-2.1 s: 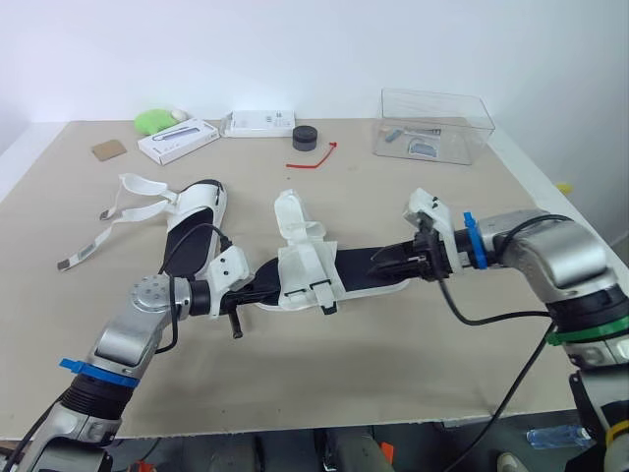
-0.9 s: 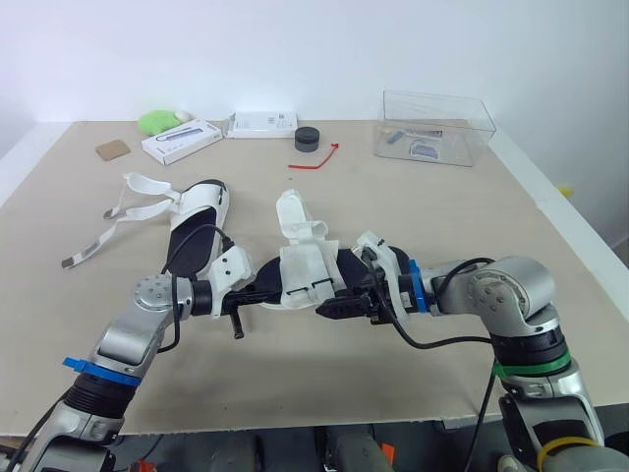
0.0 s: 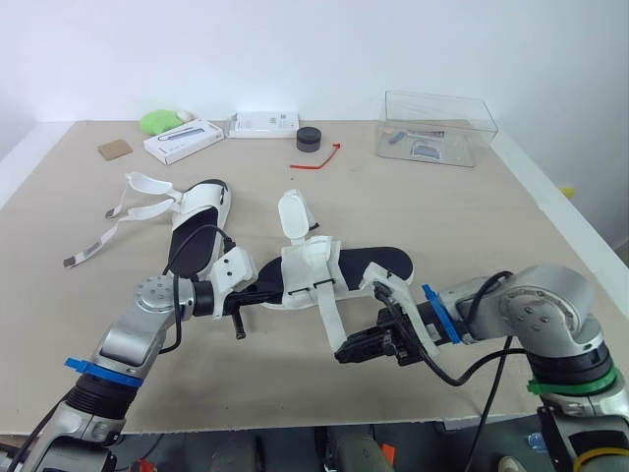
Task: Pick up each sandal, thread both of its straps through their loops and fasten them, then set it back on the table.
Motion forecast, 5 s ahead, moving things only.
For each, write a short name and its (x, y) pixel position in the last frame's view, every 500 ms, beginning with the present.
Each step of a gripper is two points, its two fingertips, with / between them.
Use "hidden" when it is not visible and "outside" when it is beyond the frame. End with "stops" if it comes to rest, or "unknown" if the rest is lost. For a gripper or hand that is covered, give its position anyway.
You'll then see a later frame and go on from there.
right gripper: (335, 357)/(336, 353) (340, 374)/(340, 369) (334, 364)/(336, 341) (339, 331)/(335, 287) (347, 345)/(329, 322) (335, 337)/(325, 323) (323, 328)/(320, 324) (340, 352)/(322, 329) (322, 332)/(313, 322) (309, 299)/(306, 294) (313, 265)/(314, 261)

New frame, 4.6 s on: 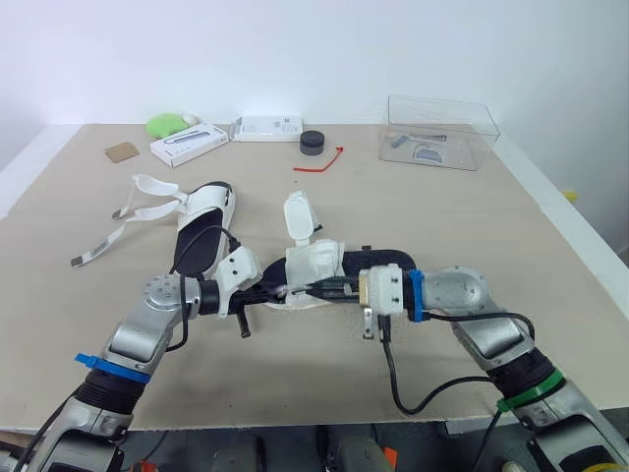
right gripper: (307, 292)/(305, 287) (315, 258)/(317, 254) (319, 252)/(322, 249) (319, 248)/(340, 230) (314, 239)/(333, 223) (307, 230)/(319, 220) (300, 221)/(305, 218) (280, 211)/(285, 211) (261, 189)/(275, 198) (253, 163)/(267, 173) (262, 176)/(267, 178)

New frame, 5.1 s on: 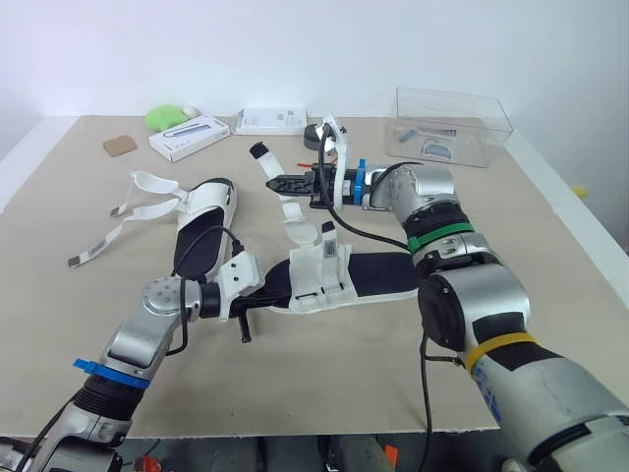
right gripper: (265, 184)/(268, 185) (283, 254)/(282, 252) (302, 294)/(294, 277) (321, 319)/(312, 282) (315, 357)/(317, 325) (287, 351)/(301, 326) (290, 341)/(301, 324) (297, 325)/(300, 322) (293, 344)/(304, 326) (293, 334)/(298, 326) (287, 280)/(290, 278)

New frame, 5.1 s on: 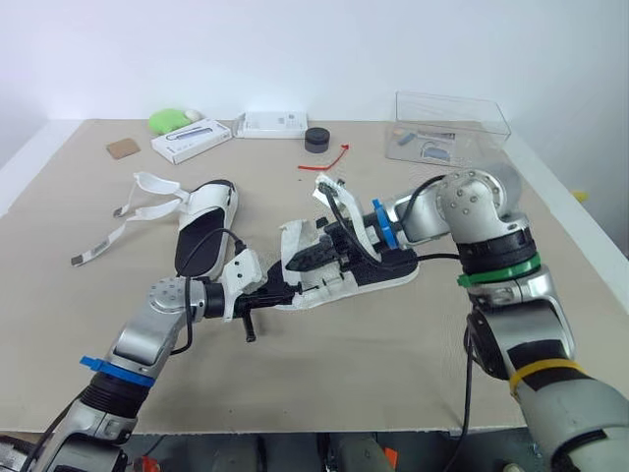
right gripper: (285, 267)/(288, 265) (293, 264)/(296, 261) (299, 266)/(302, 263) (304, 271)/(307, 268) (306, 276)/(309, 273) (303, 274)/(305, 271) (298, 260)/(301, 257) (305, 274)/(308, 271) (299, 266)/(302, 264) (303, 262)/(306, 259) (306, 278)/(309, 275)

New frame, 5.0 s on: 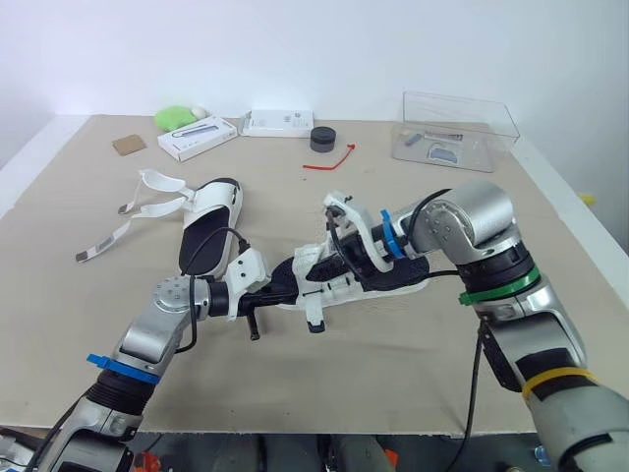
right gripper: (306, 278)/(309, 275) (300, 280)/(313, 265) (308, 312)/(323, 289) (315, 326)/(326, 307) (324, 330)/(327, 326) (338, 346)/(342, 328) (342, 335)/(335, 293) (332, 329)/(313, 303) (318, 321)/(310, 314) (304, 278)/(304, 275) (301, 258)/(304, 255)

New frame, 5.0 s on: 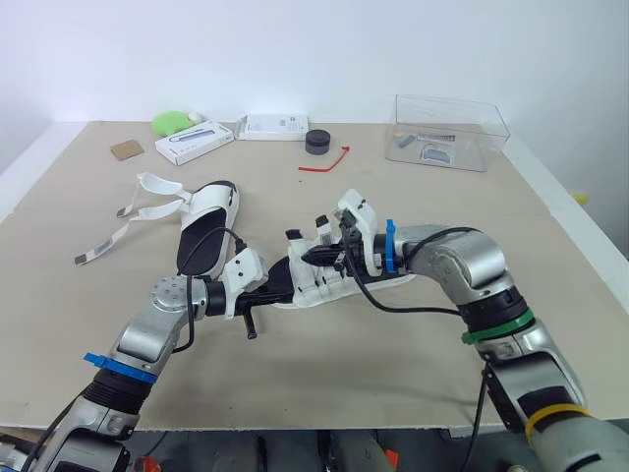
white and black strap sandal: (340, 269) (340, 269) (340, 270) (340, 272) (339, 275) (331, 269) (338, 260) (378, 245) (419, 230) (406, 228) (404, 228)
left gripper: (294, 292)/(289, 299) (294, 292)/(289, 299) (294, 292)/(289, 299) (295, 292)/(290, 299) (296, 293)/(278, 286) (282, 312)/(264, 265) (282, 308)/(263, 261) (288, 297)/(267, 254) (293, 287)/(270, 246) (295, 292)/(272, 252) (291, 294)/(268, 255)
right gripper: (301, 258)/(304, 255) (299, 251)/(316, 228) (278, 239)/(282, 234) (289, 255)/(289, 250) (343, 227)/(357, 188) (335, 257)/(324, 231) (342, 246)/(343, 237) (375, 234)/(383, 225) (408, 222)/(424, 213) (401, 230)/(427, 217) (371, 252)/(411, 224)

